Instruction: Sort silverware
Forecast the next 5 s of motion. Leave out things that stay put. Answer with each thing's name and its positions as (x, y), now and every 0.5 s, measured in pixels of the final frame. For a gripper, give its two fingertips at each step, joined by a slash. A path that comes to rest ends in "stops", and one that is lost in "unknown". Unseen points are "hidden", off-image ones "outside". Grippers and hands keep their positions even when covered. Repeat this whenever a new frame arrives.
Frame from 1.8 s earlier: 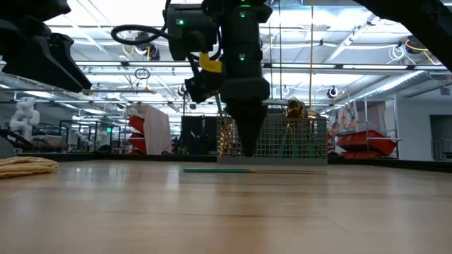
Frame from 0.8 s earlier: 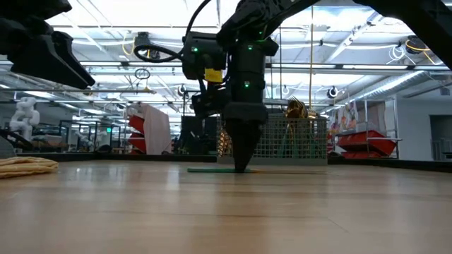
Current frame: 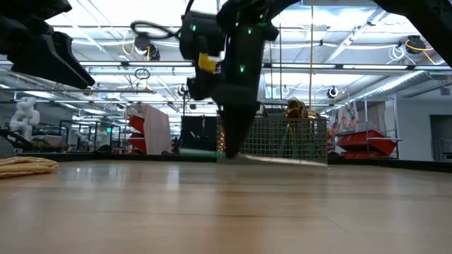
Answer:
green-handled gold knife: (253, 158) (233, 128) (228, 76) (234, 74) (246, 119) (248, 127) (247, 119) (246, 110) (239, 91) (228, 78) (221, 92)
robot's right gripper: (229, 160)/(229, 160) (211, 124)/(211, 124) (221, 60)/(221, 60) (234, 52)/(234, 52) (230, 72)/(231, 72) (226, 86)/(232, 85) (223, 105)/(228, 104) (227, 106)/(227, 106) (226, 55)/(226, 55) (222, 33)/(222, 33) (213, 54)/(213, 54)

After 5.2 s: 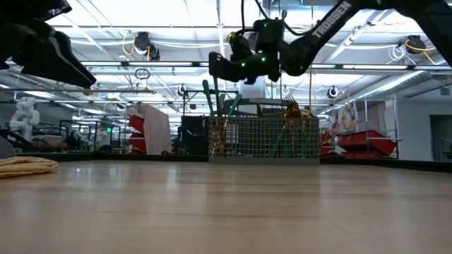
green-handled gold knife: (218, 102) (219, 119) (215, 119) stops
robot's left gripper: (95, 81)/(91, 85) (96, 81)/(92, 85) (96, 80)/(92, 84) (108, 41)/(108, 43) outside outside (84, 22)/(66, 7) (85, 45)/(67, 31) (93, 54)/(75, 39) (63, 45)/(25, 31) (100, 61)/(80, 52)
robot's right gripper: (211, 69)/(211, 69) (217, 90)/(217, 90) (215, 85)/(220, 87) (224, 20)/(228, 24) outside outside (372, 10)/(361, 22) (370, 38)/(359, 46) (369, 51)/(358, 59) (370, 53)/(359, 61) (370, 55)/(359, 62)

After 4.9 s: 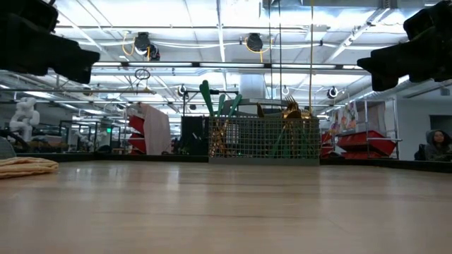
robot's left gripper: (93, 59)/(70, 49) (101, 61)/(82, 52) stops

